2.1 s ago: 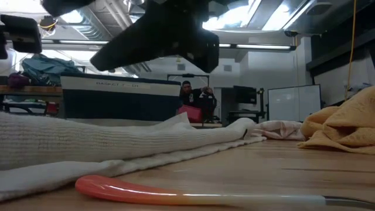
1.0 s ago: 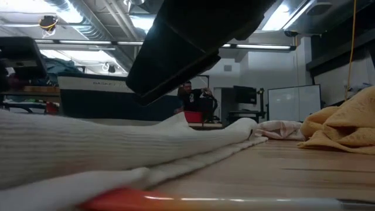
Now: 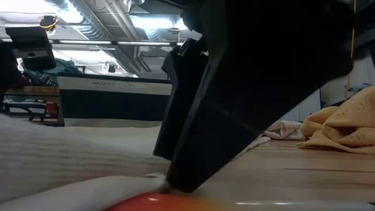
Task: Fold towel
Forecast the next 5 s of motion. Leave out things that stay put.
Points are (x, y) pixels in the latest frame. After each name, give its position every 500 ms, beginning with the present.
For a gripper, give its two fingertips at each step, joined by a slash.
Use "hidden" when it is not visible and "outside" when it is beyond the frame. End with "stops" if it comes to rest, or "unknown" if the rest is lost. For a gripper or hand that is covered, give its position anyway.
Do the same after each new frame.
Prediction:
white striped towel: (97, 159) (97, 159) (97, 159) (97, 159) (97, 159) (97, 159) (97, 159) (97, 159) (100, 154) (85, 111) (79, 108)
robot's left gripper: outside outside (23, 112)/outside outside outside outside outside outside outside outside outside
robot's right gripper: (167, 173)/(156, 161) (158, 198)/(148, 175) (158, 202)/(150, 178) (158, 200)/(151, 176) (156, 198)/(150, 175) (157, 199)/(151, 176) (157, 199)/(151, 177) (153, 195)/(149, 176) (105, 167)/(108, 166) outside outside

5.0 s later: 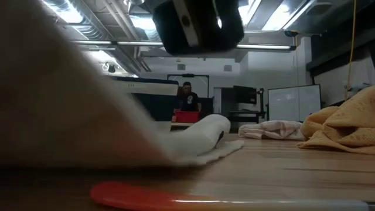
white striped towel: (79, 108) (108, 97) (108, 103) (91, 138) (91, 138) (91, 138) (91, 138) (95, 122) (101, 124) (103, 129) (103, 129)
robot's left gripper: outside outside outside (50, 108)/(49, 106) (85, 113)/(83, 109) (103, 87)/(100, 83) outside outside (148, 48)/(148, 48) outside outside

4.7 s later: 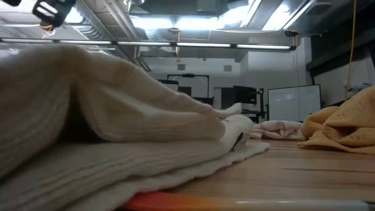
white striped towel: (103, 129) (103, 129) (103, 129) (103, 131) (106, 144) (113, 144) (120, 145) (126, 145) stops
robot's left gripper: outside outside outside outside outside outside outside (22, 57)/outside (63, 59)/(26, 42) (47, 55)/(3, 35) outside
robot's right gripper: outside outside outside outside/(50, 13) (121, 90)/(141, 121) (200, 147)/(203, 145) (208, 123)/(213, 135) (255, 69)/(253, 84) (253, 36)/(250, 52) outside/(191, 15) (191, 6)/(185, 43)

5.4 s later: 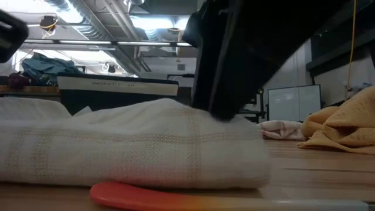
white striped towel: (126, 145) (126, 149) (120, 157) (135, 113) (132, 93) (123, 96) (112, 109) (102, 122) (100, 126) stops
robot's left gripper: outside outside outside outside outside outside (32, 77)/(32, 77) (53, 123)/(51, 128) (68, 110)/(66, 115) (86, 73)/(84, 73) (83, 71)/(79, 71)
robot's right gripper: (206, 105)/(192, 108) (211, 125)/(194, 125) (199, 174)/(180, 170) (226, 133)/(221, 135) outside (169, 4)/(170, 5) (178, 79)/(179, 79) (185, 120)/(188, 118) (184, 102)/(190, 101) (187, 65)/(195, 71) (190, 73)/(197, 75)

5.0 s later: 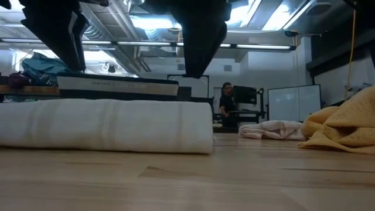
white striped towel: (100, 126) (107, 128) (114, 129) (127, 133) (134, 134) stops
robot's left gripper: (83, 71)/(79, 71) (64, 78)/(55, 76) (50, 106)/(40, 107) (62, 134)/(51, 127) (97, 99)/(86, 78) (117, 18)/outside (126, 36)/(123, 23) (127, 36)/(124, 23) (127, 37)/(124, 23) (127, 38)/(124, 25) (114, 63)/(116, 52)
robot's right gripper: (190, 73)/(197, 75) (148, 71)/(161, 77) (176, 118)/(185, 117) (213, 134)/(213, 126) (211, 104)/(213, 98) (237, 21)/(246, 30) outside outside outside (276, 30)/(283, 52) (238, 68)/(254, 94)

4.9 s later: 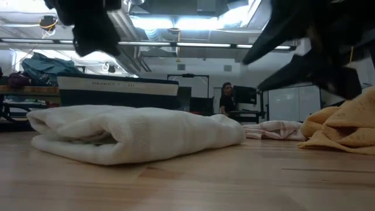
white striped towel: (135, 134) (135, 134) (135, 133) (141, 131) (147, 129) (154, 127) (165, 118) (220, 98) (233, 96) (248, 115) (248, 121)
robot's left gripper: (119, 53)/(118, 42) (123, 98)/(128, 91) (134, 121)/(140, 116) (137, 125)/(143, 118) (143, 154)/(149, 148) (162, 142)/(162, 142) (171, 121)/(172, 121) (215, 73)/(215, 73) (229, 61)/(229, 61) (239, 98)/(239, 98) (243, 108)/(245, 107)
robot's right gripper: (243, 61)/(258, 86) (220, 78)/(238, 101) (218, 115)/(238, 137) (207, 124)/(226, 147) (202, 138)/(221, 158) (198, 137)/(200, 139) (193, 114)/(194, 115) (237, 81)/(237, 81) (248, 82)/(248, 82) (270, 95)/(270, 95) (275, 114)/(281, 115)

